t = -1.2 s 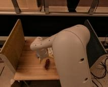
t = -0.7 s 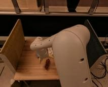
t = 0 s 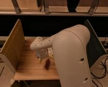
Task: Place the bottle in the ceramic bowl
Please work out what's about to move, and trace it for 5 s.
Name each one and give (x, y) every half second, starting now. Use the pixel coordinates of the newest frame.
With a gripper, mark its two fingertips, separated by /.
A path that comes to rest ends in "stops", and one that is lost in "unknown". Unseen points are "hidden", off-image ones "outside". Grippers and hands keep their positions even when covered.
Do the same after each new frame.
robot's right gripper: (41, 63)/(52, 59) (41, 63)/(52, 59) (42, 62)/(52, 58) (40, 52)/(49, 45) (39, 51)/(49, 44) (47, 52)/(57, 48) (45, 54)/(55, 51) (45, 55)/(56, 52) (46, 55)/(57, 54) (46, 56)/(57, 55) (48, 56)/(55, 56)

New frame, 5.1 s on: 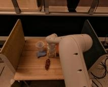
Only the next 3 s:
white labeled bottle: (51, 51) (52, 48) (52, 46) (59, 44) (61, 43) stops
robot's right gripper: (48, 56)/(55, 56) (51, 55)/(52, 55) (52, 51)/(52, 50) (58, 48)/(59, 48) (60, 48)/(61, 48) stops

